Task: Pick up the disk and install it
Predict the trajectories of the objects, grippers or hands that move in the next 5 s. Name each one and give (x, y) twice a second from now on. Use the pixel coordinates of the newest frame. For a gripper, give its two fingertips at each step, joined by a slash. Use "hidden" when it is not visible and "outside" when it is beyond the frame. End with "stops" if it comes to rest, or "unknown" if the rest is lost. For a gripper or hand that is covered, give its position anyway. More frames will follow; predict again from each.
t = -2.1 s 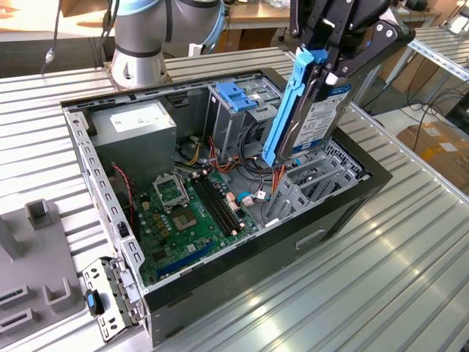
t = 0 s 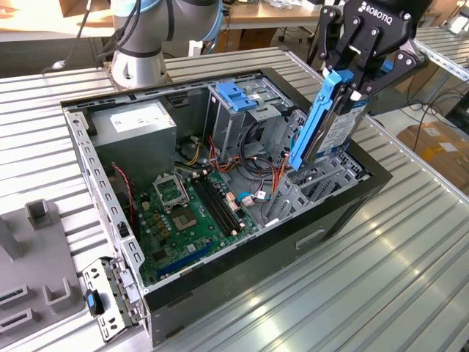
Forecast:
hard disk in blue caddy: (338, 115) (339, 119) (339, 122) (338, 126) (337, 131) (336, 131) (335, 132) (334, 133) (332, 134) (330, 137) (328, 141)
gripper: (329, 98)/(343, 110) (329, 102)/(343, 114) (329, 106)/(343, 117) (330, 111)/(344, 123) (329, 114)/(342, 126) (328, 115)/(342, 127) (327, 114)/(340, 126) (326, 116)/(339, 128) (325, 118)/(338, 129) (323, 120)/(336, 132) (321, 124)/(334, 136)

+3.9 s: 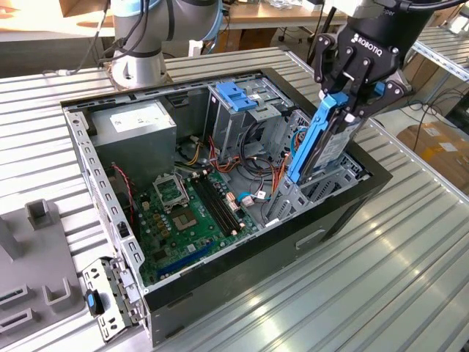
hard disk in blue caddy: (333, 133) (331, 137) (329, 140) (327, 143) (324, 147) (321, 151) (318, 156) (309, 174) (301, 191) stops
gripper: (325, 117)/(338, 129) (323, 120)/(337, 131) (322, 123)/(334, 135) (319, 127)/(332, 139) (317, 131)/(330, 143) (315, 137)/(327, 148) (312, 142)/(324, 153) (307, 150)/(319, 163) (309, 159)/(313, 163) stops

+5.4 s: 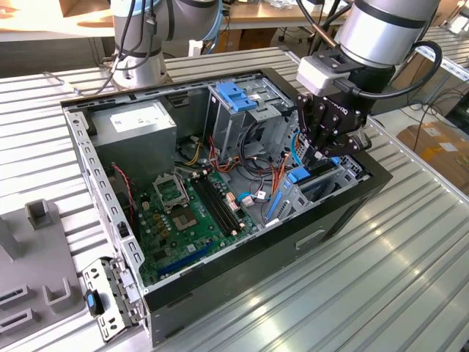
gripper: (311, 161)/(311, 161) (311, 161)/(311, 161) (315, 159)/(316, 159) (327, 154)/(327, 155) (333, 151)/(333, 151) (338, 146)/(338, 146) (340, 141)/(340, 141) (339, 136)/(340, 137) (338, 132)/(338, 132) (337, 127)/(337, 127) (336, 123)/(336, 123)

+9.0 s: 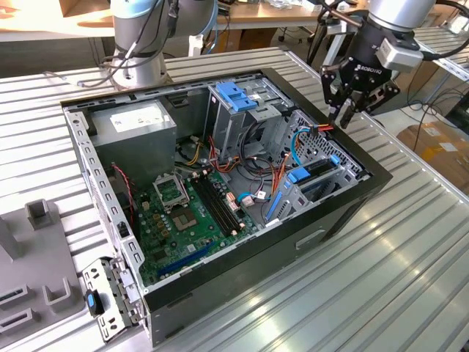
gripper: (331, 121)/(342, 123) (329, 122)/(341, 124) (334, 122)/(338, 122) (336, 119)/(339, 120) (336, 120)/(339, 120) (335, 120)/(338, 121) (330, 122)/(334, 123) stops

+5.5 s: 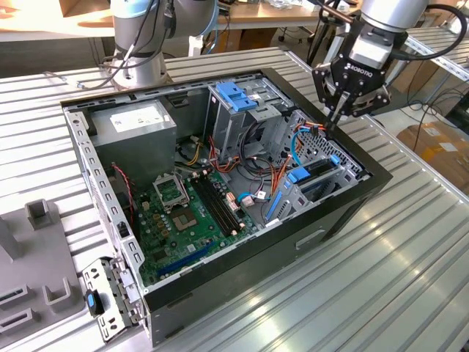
black power connector with coloured wires: (327, 131) (326, 132) (325, 133) (323, 134) (323, 135) (326, 137) (329, 141) (328, 142) (327, 143) stops
gripper: (328, 124)/(331, 126) (328, 124)/(331, 126) (325, 126)/(328, 127) (325, 126)/(328, 127) (325, 126)/(328, 128) (330, 131)/(333, 133) (331, 134)/(334, 136) (331, 135)/(333, 137) (331, 137)/(334, 139) (330, 137)/(333, 139) (327, 137)/(330, 139)

